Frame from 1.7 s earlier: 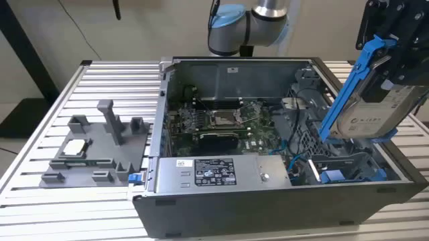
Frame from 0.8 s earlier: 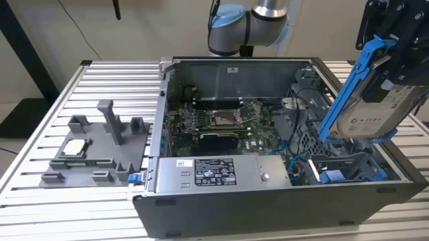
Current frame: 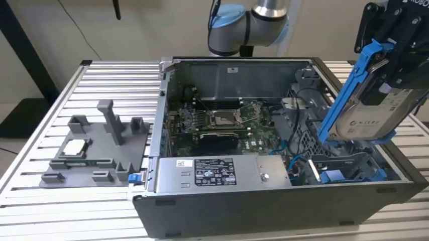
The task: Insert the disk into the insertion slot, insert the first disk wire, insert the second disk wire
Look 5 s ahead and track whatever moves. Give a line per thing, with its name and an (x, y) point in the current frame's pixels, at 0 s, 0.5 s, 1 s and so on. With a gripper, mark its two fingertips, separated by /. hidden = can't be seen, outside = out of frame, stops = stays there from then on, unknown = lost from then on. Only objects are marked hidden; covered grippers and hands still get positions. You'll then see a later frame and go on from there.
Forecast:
hard disk in blue caddy: (377, 98) (376, 101) (374, 104) (373, 107) (371, 110) (370, 113) (368, 115) (367, 117) (365, 120) (365, 123) (365, 126)
gripper: (359, 92)/(368, 102) (358, 95)/(367, 106) (356, 99)/(366, 110) (355, 102)/(364, 113) (354, 105)/(363, 116) (352, 107)/(361, 118) (351, 110)/(360, 120) (349, 112)/(358, 123) (348, 114)/(356, 125) (348, 117)/(357, 128) (349, 119)/(358, 130)

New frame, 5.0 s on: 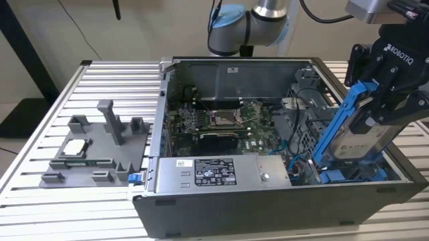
hard disk in blue caddy: (365, 126) (365, 128) (364, 131) (364, 132) (364, 134) (364, 135) (363, 137) (361, 140) (350, 156) (339, 170) (339, 170)
gripper: (349, 119)/(358, 130) (348, 122)/(357, 133) (348, 124)/(357, 135) (348, 126)/(356, 137) (348, 127)/(356, 138) (348, 128)/(356, 139) (347, 131)/(355, 142) (344, 135)/(351, 146) (341, 135)/(351, 150) (342, 133)/(352, 147) (342, 127)/(353, 142)

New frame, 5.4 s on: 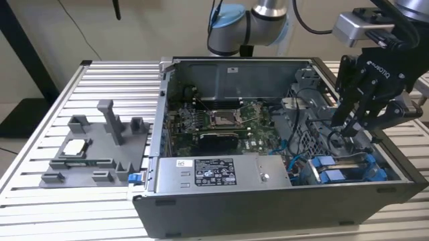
gripper: (338, 121)/(348, 135) (335, 116)/(344, 129) (336, 116)/(345, 129) (334, 116)/(343, 129) (335, 116)/(342, 128) (335, 118)/(340, 124) (336, 119)/(339, 123) (336, 120)/(339, 124) (337, 122)/(339, 126) (337, 123)/(340, 127) (338, 125)/(341, 129)

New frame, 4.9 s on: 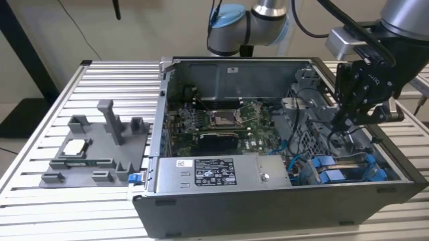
black disk wire: (323, 123) (324, 124) (324, 124) (324, 125) (325, 126) (326, 126) (327, 127) (329, 129) (330, 129) stops
gripper: (338, 125)/(340, 129) (339, 127)/(341, 130) (339, 128)/(342, 132) (340, 130)/(343, 134) (341, 132)/(344, 136) (342, 133)/(345, 137) (344, 135)/(347, 139) (348, 141)/(351, 145) (350, 145)/(353, 149) (352, 146)/(355, 150) (355, 147)/(358, 151)

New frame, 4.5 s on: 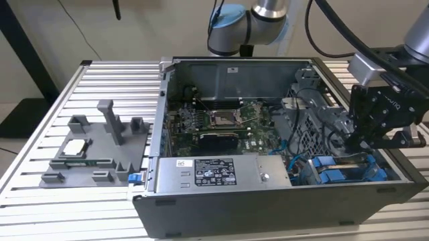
gripper: (352, 146)/(355, 150) (355, 147)/(358, 151) (356, 148)/(359, 152) (356, 149)/(359, 153) (356, 150)/(359, 154) (356, 150)/(359, 155) (356, 151)/(359, 155) (355, 152)/(358, 156) (355, 152)/(358, 156) (355, 154)/(357, 158) (353, 153)/(358, 161)

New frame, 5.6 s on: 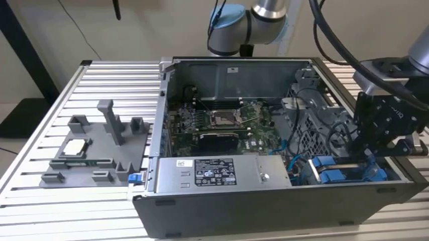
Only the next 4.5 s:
gripper: (355, 150)/(360, 158) (358, 146)/(363, 154) (361, 142)/(366, 150) (364, 138)/(369, 146) (367, 134)/(372, 142) (367, 134)/(373, 142) (375, 134)/(380, 142) (380, 133)/(385, 141) stops

